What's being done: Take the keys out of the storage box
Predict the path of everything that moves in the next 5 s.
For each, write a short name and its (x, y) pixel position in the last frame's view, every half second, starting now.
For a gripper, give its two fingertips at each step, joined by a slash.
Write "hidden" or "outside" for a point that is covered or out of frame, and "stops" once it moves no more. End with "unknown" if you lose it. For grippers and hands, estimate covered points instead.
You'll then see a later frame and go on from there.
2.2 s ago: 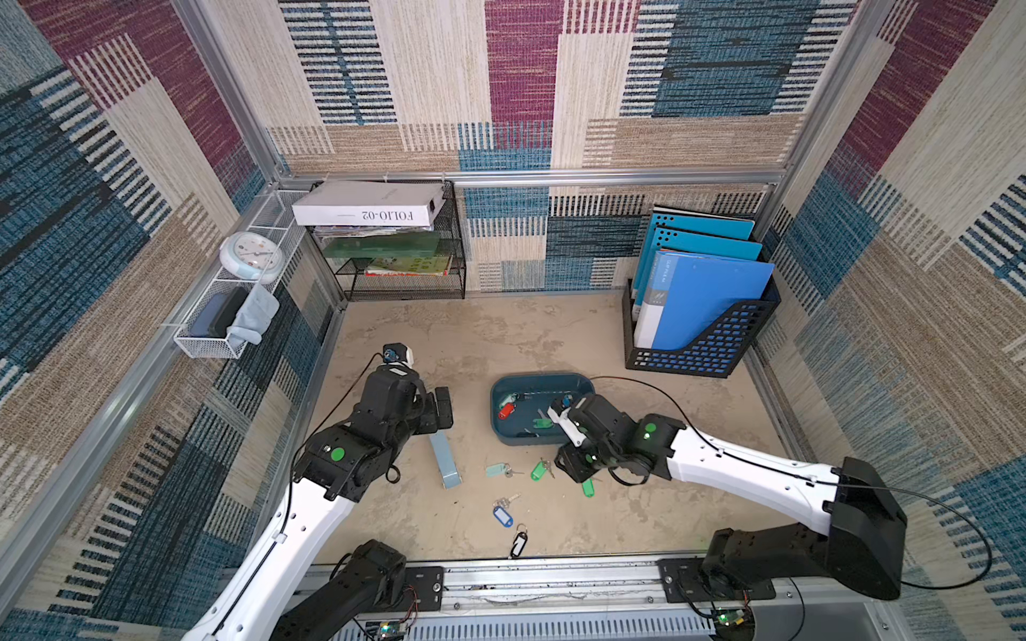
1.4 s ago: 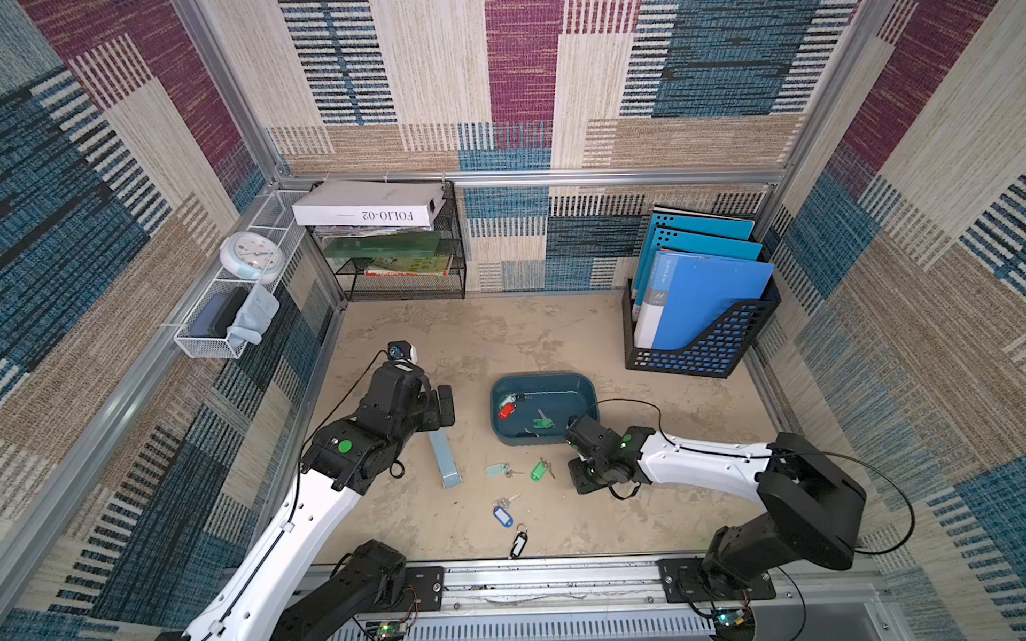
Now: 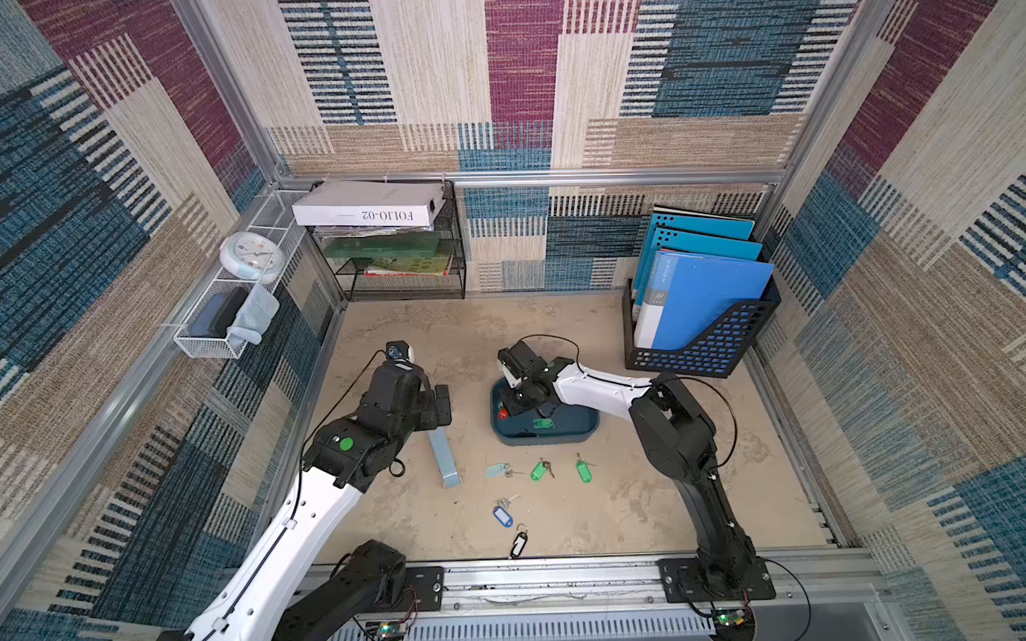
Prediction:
key with red tag: (503, 412) (505, 402) (521, 442) (537, 482) (549, 507) (553, 505) stops
robot's right gripper: (504, 406)/(514, 402) (511, 392)/(512, 392) (542, 437)/(543, 436) (543, 487)/(544, 486) (554, 497)/(555, 496) (526, 435)/(543, 421) (504, 401)/(521, 393) (508, 400)/(519, 396) (517, 392)/(518, 392) (508, 397)/(523, 392) (513, 394)/(514, 394)

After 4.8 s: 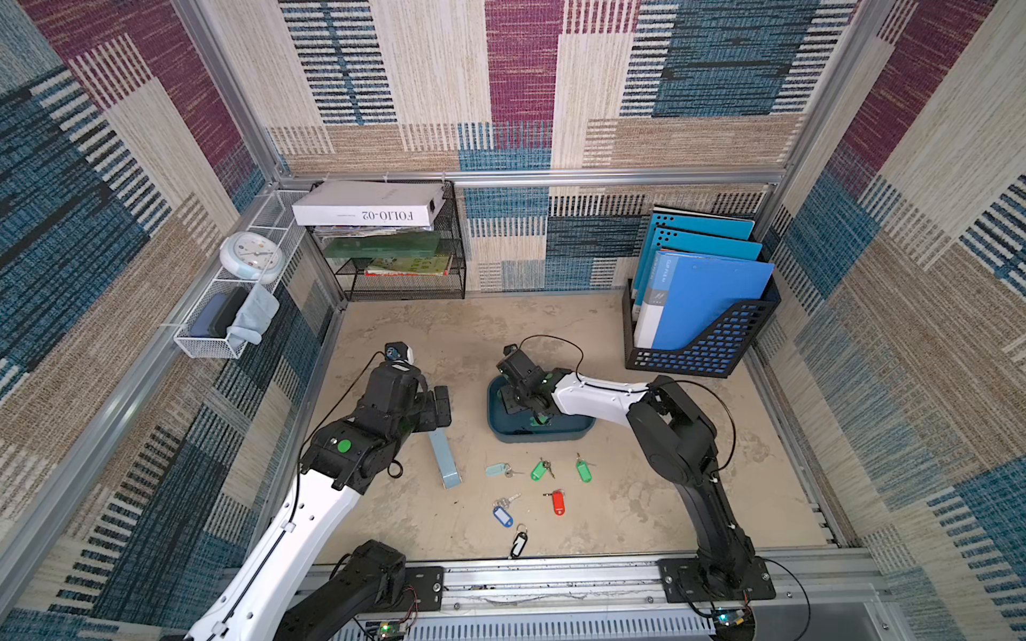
black-headed key with green tag: hidden hidden hidden hidden (521, 413) hidden (575, 459) (582, 473) (589, 487) (593, 495) (593, 495)
robot's left gripper: (395, 399)/(444, 394) (394, 399)/(443, 394) (394, 399)/(443, 394) (394, 399)/(443, 394) (393, 398)/(442, 394) (393, 398)/(442, 393) (413, 401)/(459, 396) (419, 401)/(464, 395) (418, 400)/(463, 394) (414, 399)/(460, 393) (429, 406)/(472, 400)
robot's right gripper: (512, 396)/(517, 394) (518, 390)/(519, 389) (504, 394)/(524, 386) (506, 399)/(524, 393) (513, 395)/(514, 394) (527, 381)/(529, 381) (580, 466)/(581, 465) (591, 492)/(592, 491) (592, 489)/(594, 488) (574, 461)/(591, 455) (534, 413)/(558, 407)

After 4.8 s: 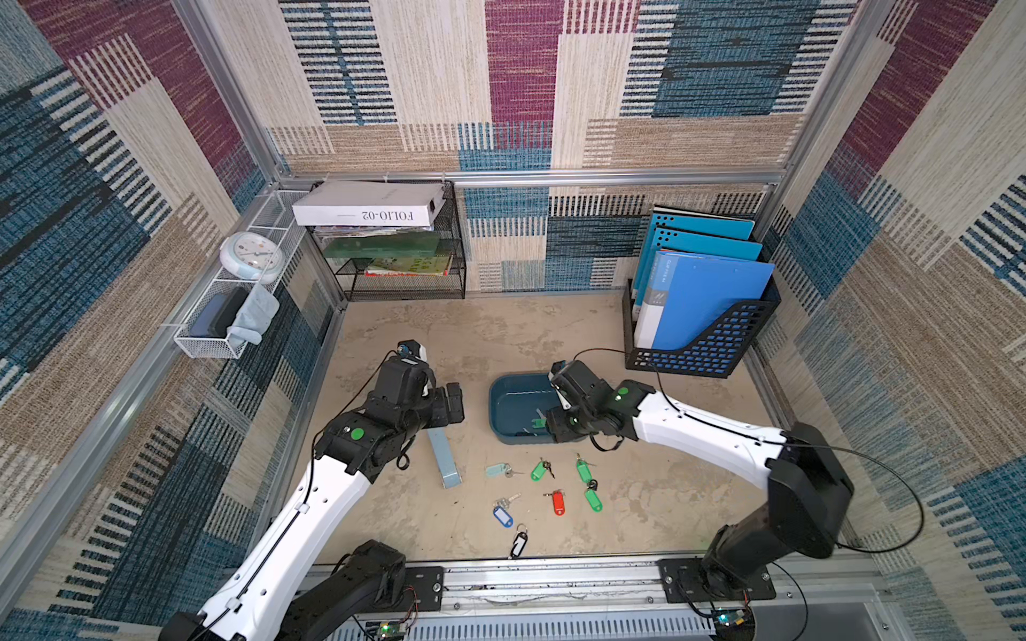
teal storage box: (542, 407) (542, 407) (542, 407) (545, 407) (547, 406) (551, 392) stops
key with black tag: (529, 433) (529, 433) (529, 433) (532, 432) (534, 430) (535, 417) (533, 410) (530, 412) (529, 412) hidden hidden
robot's left gripper: (414, 399)/(460, 393) (464, 416)/(497, 407) (491, 420)/(503, 416) (485, 413)/(506, 407) (499, 412)/(502, 412) (499, 395)/(503, 395) stops
robot's right gripper: (547, 426)/(570, 420) (547, 411)/(572, 406) (552, 410)/(578, 405) (552, 412)/(578, 407) (553, 418)/(579, 413) (546, 415)/(572, 411) (544, 409)/(564, 408) (541, 412)/(561, 410) (546, 413)/(555, 413) (552, 406)/(553, 406) (553, 397)/(554, 397)

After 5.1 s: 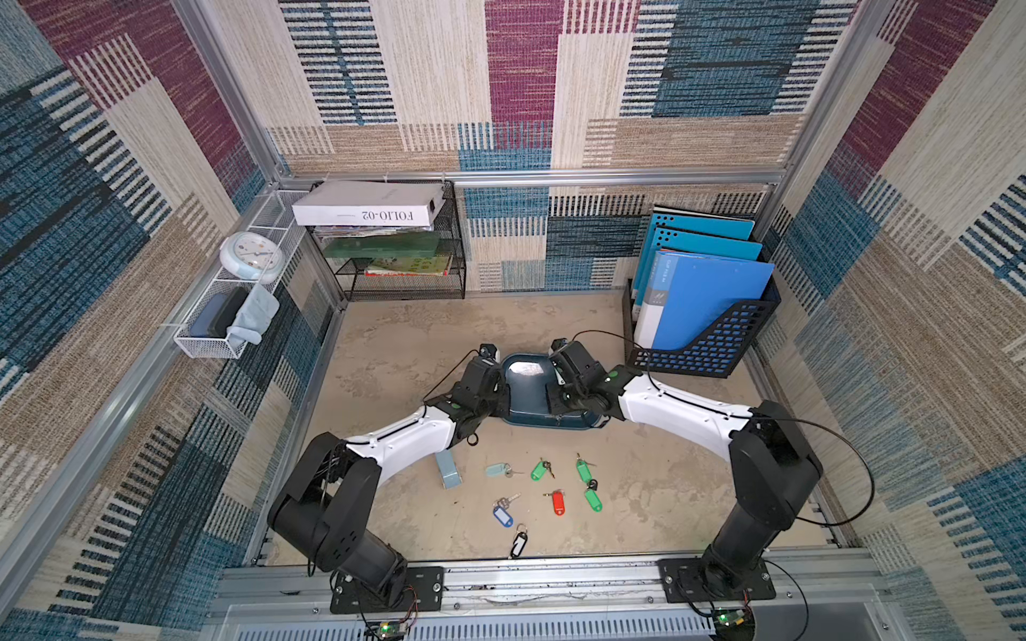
robot's right gripper: (554, 396)/(555, 395) (558, 425)/(559, 424) (562, 522)/(563, 521) (570, 538)/(571, 537) (566, 533)/(567, 532) (550, 504)/(562, 494) (541, 408)/(562, 407) (546, 413)/(561, 413) (557, 414)/(559, 414) (561, 400)/(562, 400) (579, 453)/(580, 453)

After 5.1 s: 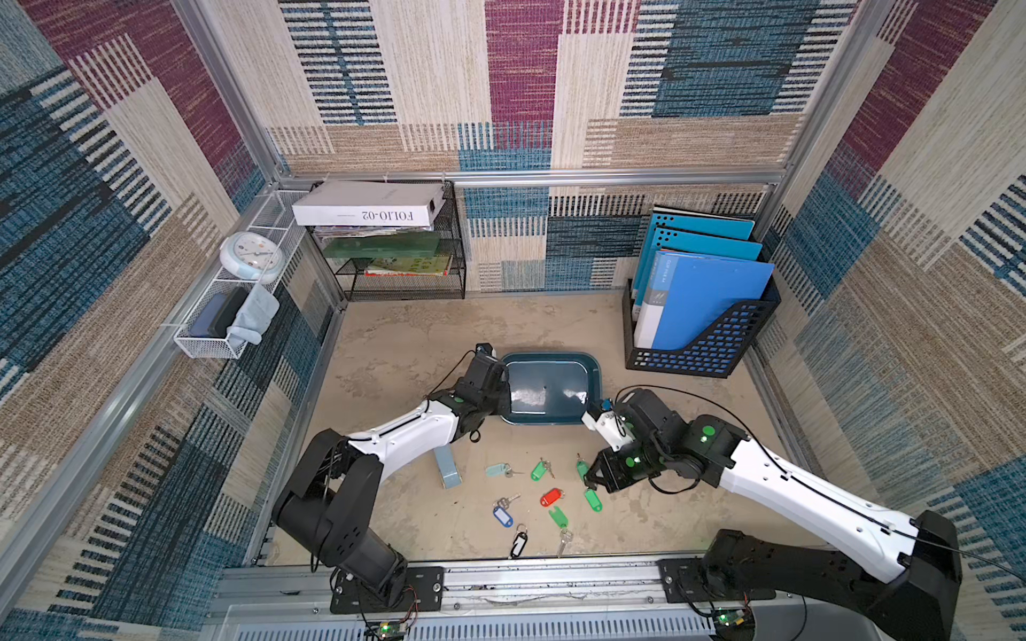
robot's left gripper: (498, 393)/(501, 392) (498, 401)/(501, 401) (500, 402)/(503, 402) (494, 404)/(502, 402) (485, 397)/(508, 394) (451, 383)/(491, 377) (423, 388)/(469, 381) (412, 389)/(459, 381) (362, 401)/(412, 397) (352, 426)/(395, 412) (376, 405)/(419, 398)
robot's right gripper: (588, 478)/(589, 478) (614, 542)/(615, 541) (600, 542)/(602, 541) (595, 532)/(597, 532) (596, 529)/(603, 528) (596, 533)/(631, 526) (588, 538)/(619, 533) (567, 495)/(608, 491) (655, 402)/(703, 408) (676, 395)/(721, 402) (675, 380)/(718, 383)

